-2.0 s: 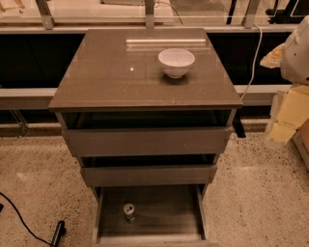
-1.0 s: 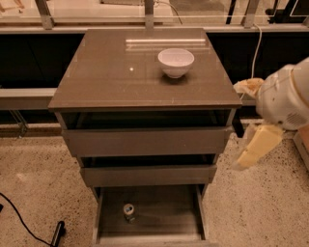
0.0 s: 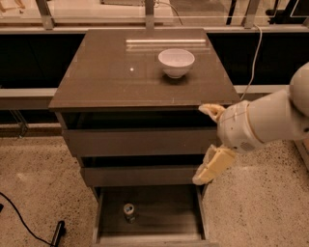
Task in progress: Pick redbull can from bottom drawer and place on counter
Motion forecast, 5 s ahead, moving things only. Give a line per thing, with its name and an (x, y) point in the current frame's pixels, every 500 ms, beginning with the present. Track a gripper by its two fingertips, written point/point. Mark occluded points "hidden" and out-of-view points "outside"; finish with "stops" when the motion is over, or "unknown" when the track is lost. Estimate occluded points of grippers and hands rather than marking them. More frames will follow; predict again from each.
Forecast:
robot gripper: (199, 108)/(194, 181) (178, 125)/(167, 191) (156, 143)/(140, 200) (153, 153)/(136, 206) (152, 158)/(136, 210) (154, 165)/(138, 215) (155, 179)/(141, 225) (153, 188)/(140, 229) (152, 192)/(141, 227) (151, 192)/(141, 225) (149, 186)/(139, 225)

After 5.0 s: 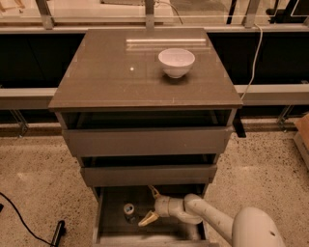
Red Bull can: (129, 213) (129, 213) (129, 213) (129, 213) (129, 213) (129, 213) (128, 214) (125, 215) (119, 216) (117, 215) (113, 211)
robot gripper: (149, 186)/(139, 225) (144, 187)/(136, 227) (139, 189)/(134, 230) (134, 191)/(131, 232) (131, 192)/(128, 234) (126, 200)/(124, 226) (122, 206)/(122, 219) (118, 207)/(118, 220) (112, 209)/(113, 221) (108, 208)/(109, 221) (105, 202)/(106, 218)

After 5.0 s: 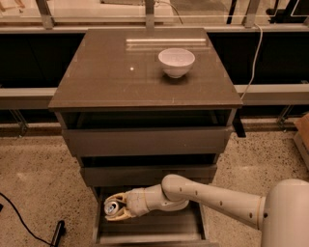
Red Bull can: (113, 211) (117, 208) (120, 204) (123, 195) (129, 175) (133, 152) (133, 128) (135, 104) (137, 80) (132, 74) (127, 67)
robot gripper: (105, 202)/(106, 218) (108, 198)/(108, 214) (111, 194)/(111, 210) (114, 184)/(114, 200) (119, 162)/(119, 177) (120, 137)/(120, 153) (119, 111)/(119, 129) (122, 87)/(122, 104) (124, 63)/(124, 80) (121, 56)/(120, 71) (117, 49)/(115, 63)

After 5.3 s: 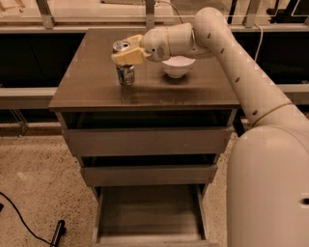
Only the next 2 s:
robot gripper: (115, 44)/(112, 57) (114, 44)/(110, 56) (113, 44)/(108, 56) (114, 43)/(107, 58) (120, 39)/(106, 67)

